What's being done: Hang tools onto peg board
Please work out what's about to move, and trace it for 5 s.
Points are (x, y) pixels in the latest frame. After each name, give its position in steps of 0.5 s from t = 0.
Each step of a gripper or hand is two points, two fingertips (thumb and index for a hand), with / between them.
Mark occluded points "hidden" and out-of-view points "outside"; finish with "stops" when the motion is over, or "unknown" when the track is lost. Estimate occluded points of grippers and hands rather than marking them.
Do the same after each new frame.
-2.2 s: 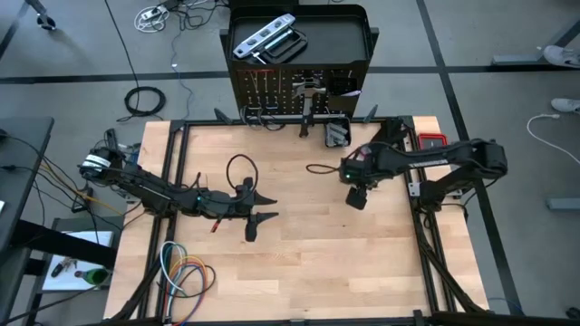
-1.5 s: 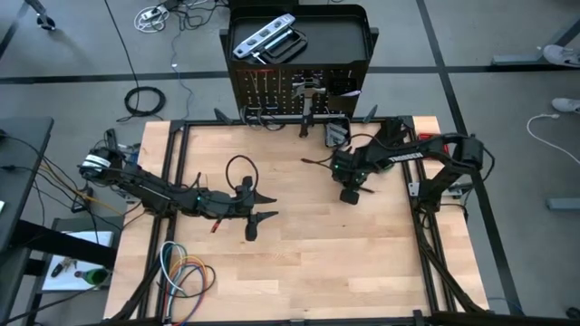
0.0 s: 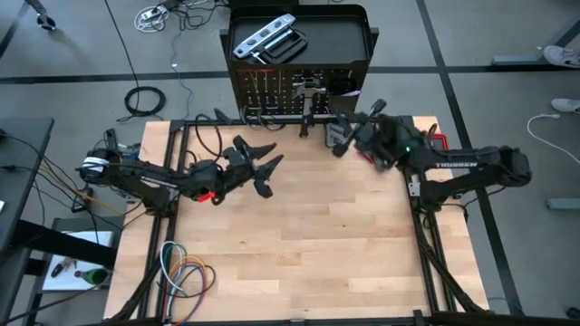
hand on the left: outside outside outside outside outside outside outside outside outside (248, 323)/(253, 315) (258, 310)/(254, 296)
robot's left gripper: (277, 146)/(283, 156) (277, 143)/(283, 153) (280, 146)/(285, 156) (285, 152)/(290, 163) (287, 151)/(292, 161) (284, 144)/(290, 155) (271, 135)/(276, 144) (252, 118)/(259, 124) (261, 111)/(268, 117) (265, 96)/(273, 100) (265, 82)/(273, 84)
robot's right gripper: (333, 108)/(335, 106) (340, 82)/(343, 79) (342, 87)/(355, 74) (336, 153)/(343, 140) (317, 184)/(322, 173) (302, 181)/(308, 171) (301, 164)/(308, 156) (304, 167)/(311, 158) stops

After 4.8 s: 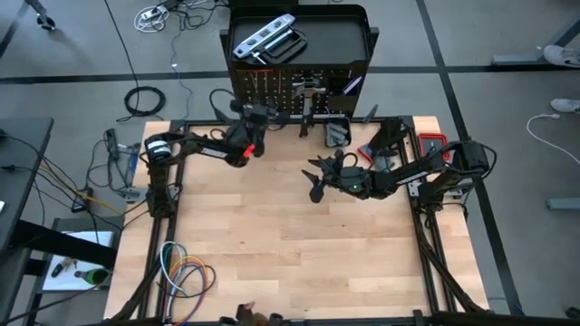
red T-handle hex key: (266, 78) (266, 78) (266, 78) (266, 78) (266, 78) (267, 80) (267, 109) (264, 166) (264, 184) (262, 190) (262, 191)
hand on the left: (257, 314)/(254, 302) (258, 304)/(254, 286) (256, 298)/(253, 279) (257, 299)/(256, 281) (257, 299)/(259, 283) (258, 310)/(262, 297) (258, 323)/(263, 313) outside outside outside outside
robot's left gripper: (262, 85)/(270, 87) (263, 79)/(271, 81) (262, 76)/(270, 78) (262, 74)/(270, 76) (266, 76)/(266, 76) (267, 80)/(267, 80) (272, 107)/(272, 107) (256, 173)/(256, 173) (253, 194)/(253, 194) (251, 184)/(253, 193) (264, 124)/(270, 132)

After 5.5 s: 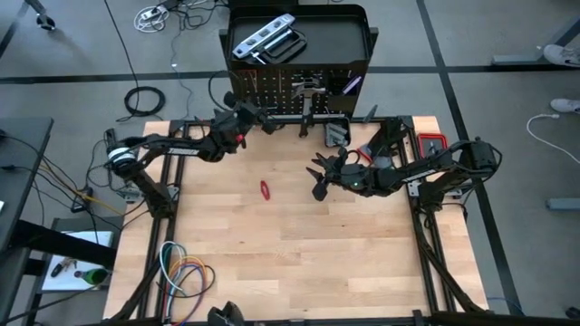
red T-handle hex key: (262, 191) (262, 191) (262, 191) (262, 191) (262, 191) (262, 191) (262, 191) (262, 191) (262, 192) (261, 197) (260, 203)
red T-handle hex key: (256, 79) (256, 79) (256, 79) (256, 79) (256, 79) (259, 82) (264, 89) (267, 117) (253, 177) (261, 192) (263, 188)
robot's left gripper: (260, 90)/(269, 96) (255, 83)/(264, 87) (254, 72)/(263, 76) (255, 70)/(260, 72) (259, 72)/(259, 72) (261, 77)/(261, 77) (266, 87)/(266, 87) (270, 115)/(270, 115) (253, 182)/(253, 182) (255, 202)/(255, 202) (254, 179)/(257, 187)

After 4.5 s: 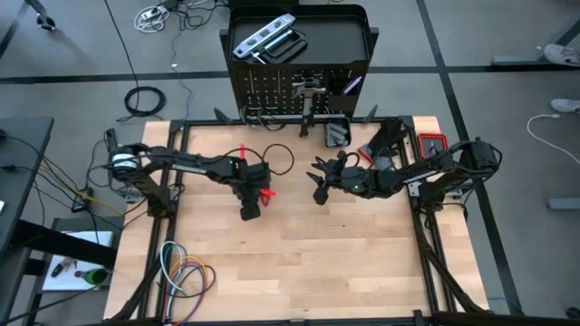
hand on the left: outside outside outside outside outside (239, 306)/(230, 290) (244, 303)/(237, 287) (247, 307)/(243, 292) (244, 312)/(241, 298) (242, 311)/(239, 296) (241, 308)/(237, 292)
robot's left gripper: (255, 202)/(255, 202) (254, 179)/(257, 187) (248, 116)/(256, 122) (249, 99)/(258, 104) (247, 90)/(256, 93) (249, 85)/(258, 87) (253, 85)/(256, 86) (258, 88)/(258, 88) (253, 92)/(253, 92) (253, 91)/(253, 91) (250, 87)/(253, 88)

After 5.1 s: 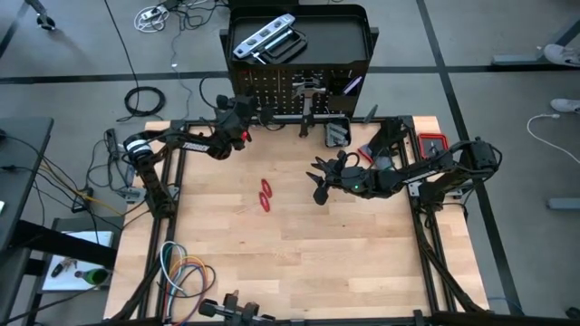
red T-handle hex key: (251, 79) (251, 79) (251, 79) (251, 79) (251, 79) (251, 79) (251, 78) (258, 93) (268, 119) (274, 146) (280, 172)
robot's left gripper: (251, 86)/(253, 86) (253, 85)/(253, 85) (248, 84)/(257, 86) (252, 81)/(258, 82) (254, 80)/(254, 80) (255, 82)/(255, 82) (251, 86)/(251, 86) (254, 87)/(254, 87) (263, 143)/(263, 143) (251, 196)/(251, 198) (263, 153)/(269, 162)

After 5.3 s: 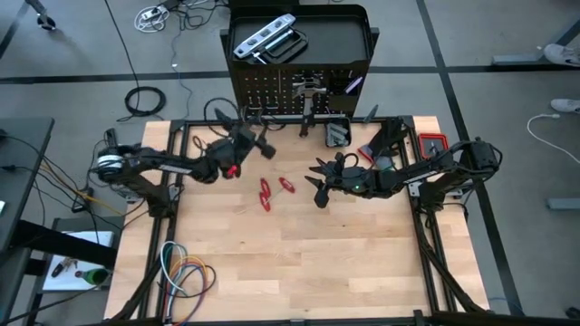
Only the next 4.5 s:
red T-handle hex key: (279, 80) (279, 80) (279, 80) (279, 80) (279, 79) (277, 78) (276, 104) (273, 182) (272, 192) (272, 197)
hand on the left: outside (259, 315)/(255, 300) (268, 304)/(262, 284) (273, 305)/(269, 288) (273, 309)/(271, 294) (267, 317)/(263, 302) outside outside outside outside
robot's left gripper: (259, 115)/(269, 122) (274, 96)/(284, 101) (274, 83)/(284, 87) (284, 83)/(285, 84) (282, 84)/(282, 84) (275, 89)/(275, 89) (271, 115)/(271, 115) (259, 190)/(259, 190) (252, 202)/(253, 205) (274, 162)/(279, 171)

